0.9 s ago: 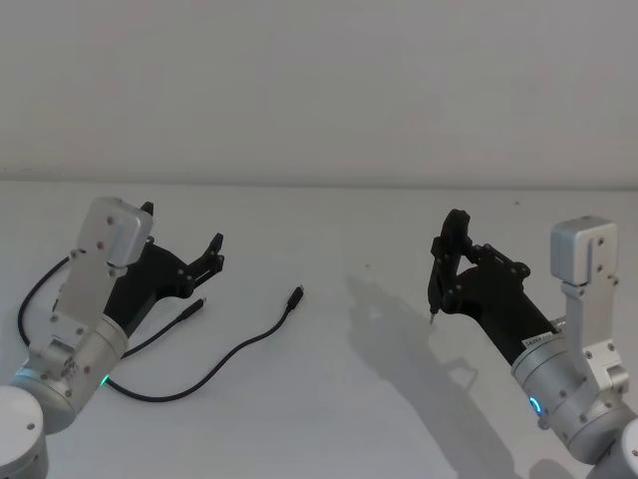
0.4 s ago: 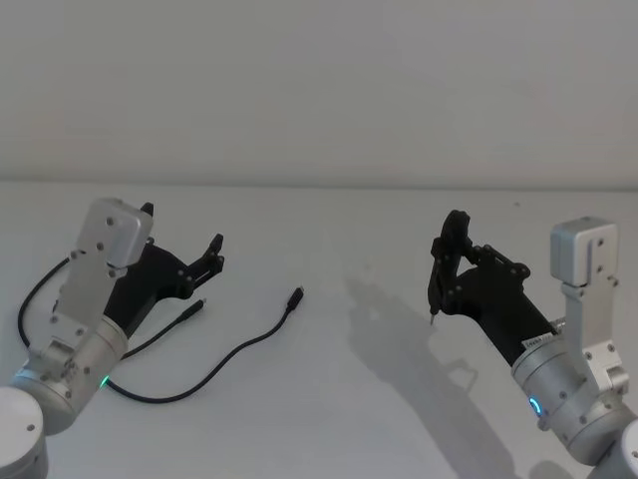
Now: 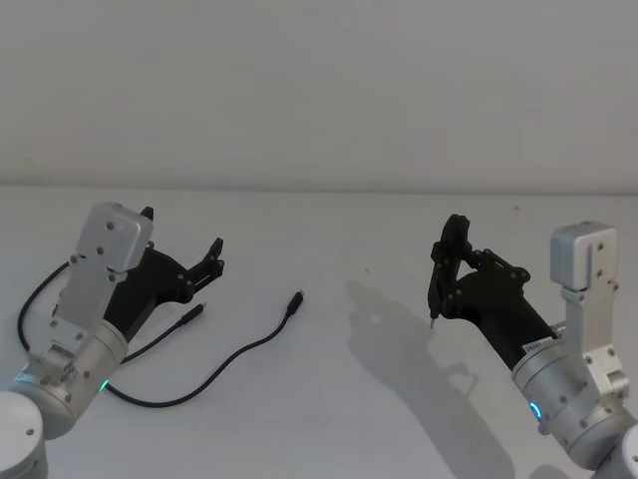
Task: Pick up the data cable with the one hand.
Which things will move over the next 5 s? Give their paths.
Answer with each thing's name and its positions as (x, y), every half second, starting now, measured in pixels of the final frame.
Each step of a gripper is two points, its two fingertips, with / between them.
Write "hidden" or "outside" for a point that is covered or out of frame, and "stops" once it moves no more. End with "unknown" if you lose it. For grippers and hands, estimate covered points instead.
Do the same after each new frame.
black tester screwdriver: (446, 262) (446, 262) (446, 262) (446, 262) (441, 259) (423, 239) (414, 237) (405, 234) (399, 233) (392, 231) (387, 228)
robot's left gripper: (150, 206)/(216, 238) (150, 206)/(216, 238) (152, 206)/(217, 239) (180, 217)/(240, 251) (220, 243)/(271, 282) (241, 276)/(286, 318) (239, 296)/(284, 340) (232, 314)/(277, 357) (231, 324)/(275, 366) (239, 336)/(265, 360) (246, 347)/(252, 352)
robot's right gripper: (437, 242)/(455, 236) (437, 242)/(455, 236) (437, 242)/(455, 236) (437, 242)/(455, 236) (432, 238)/(451, 232) (416, 217)/(433, 212) (406, 206)/(423, 200) (397, 208)/(414, 202) (393, 215)/(409, 209) (386, 214)/(402, 208) (373, 209)/(388, 203)

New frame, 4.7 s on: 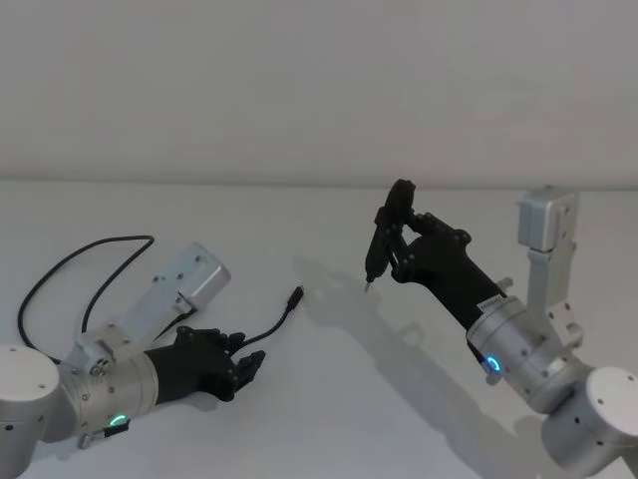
black data cable: (146, 323) (147, 324) (148, 325) (151, 329) (155, 334) stops
black tester screwdriver: (388, 229) (386, 228) (384, 228) (376, 235) (366, 244) (354, 250) (343, 252) (336, 255) stops
robot's left gripper: (243, 340)/(260, 357) (247, 348)/(250, 351) (247, 348)/(250, 351) (254, 355)/(257, 358) (259, 358)/(262, 362) stops
robot's right gripper: (380, 212)/(396, 206) (371, 209)/(387, 203) (376, 210)/(391, 203) (372, 216)/(387, 209) (359, 227)/(374, 220) (344, 230)/(359, 222) (333, 234)/(347, 226) (326, 236)/(340, 228) stops

